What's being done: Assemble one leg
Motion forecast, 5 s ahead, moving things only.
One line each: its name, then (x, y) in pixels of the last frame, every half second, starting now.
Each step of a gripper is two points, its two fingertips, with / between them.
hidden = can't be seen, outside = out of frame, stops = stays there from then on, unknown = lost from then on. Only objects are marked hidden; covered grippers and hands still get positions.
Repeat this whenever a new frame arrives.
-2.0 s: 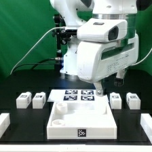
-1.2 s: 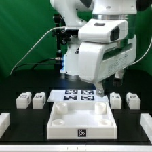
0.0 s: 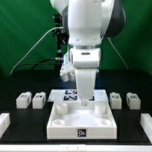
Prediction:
white square tabletop: (81, 120) (81, 120) (81, 120) (81, 120) (88, 122) (104, 127) (116, 131) stops
gripper: (85, 105)/(84, 95) (80, 111)/(80, 101) (80, 108)/(80, 105) (80, 107)/(80, 106) (81, 107)/(81, 106) (101, 113)/(101, 112) (110, 118)/(110, 117) (110, 122)/(108, 113) (110, 123)/(107, 112) (110, 123)/(108, 112) (113, 112)/(122, 102)

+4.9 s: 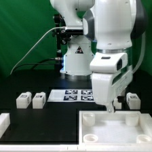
white table leg with tags: (133, 101) (133, 101) (133, 101) (133, 101) (133, 101) (133, 101) (135, 101) (136, 101) (138, 94) (140, 76) (137, 74)
gripper: (111, 114)/(117, 105) (124, 105)/(143, 98) (127, 103)/(149, 98) (128, 97)/(150, 93) (129, 98)/(150, 94) (128, 99)/(149, 97) (129, 100)/(147, 99) (133, 100)/(143, 99) (133, 100)/(143, 99) (135, 82)/(145, 80) (137, 74)/(148, 72)

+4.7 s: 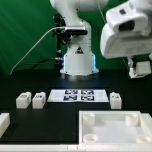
white table leg with tags: (141, 70) (134, 77) (127, 84) (133, 98) (143, 114) (145, 120) (145, 124) (144, 125) stops
gripper: (135, 67)/(146, 66) (125, 75)/(138, 73) (113, 73)/(127, 72) (128, 86)/(141, 85) (136, 105)/(149, 103) (137, 111)/(150, 108) (136, 116)/(149, 114) (132, 117)/outside (128, 118)/outside (128, 119)/outside (133, 110)/outside

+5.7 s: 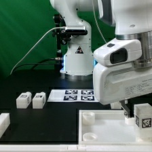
gripper: (133, 116)/outside (140, 114)/outside (138, 114)/outside (140, 113)/outside (141, 113)/(150, 117) (134, 114)/outside (126, 122)/outside (135, 119)/(151, 116) (137, 116)/(151, 119) (142, 115)/(149, 120) (134, 112)/outside

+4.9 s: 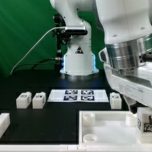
gripper: (137, 113)/outside (129, 114)/outside (133, 118)/outside (140, 116)/outside (147, 114)/outside (143, 113)/outside (134, 116)/outside (132, 120)/outside (140, 118)/outside (139, 116)/(149, 120) (143, 114)/(146, 120)

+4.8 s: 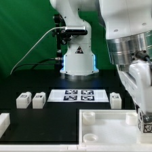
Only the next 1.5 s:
gripper: (142, 114)/(146, 120) (143, 114)/(145, 120) (145, 102)/outside (146, 100)/outside

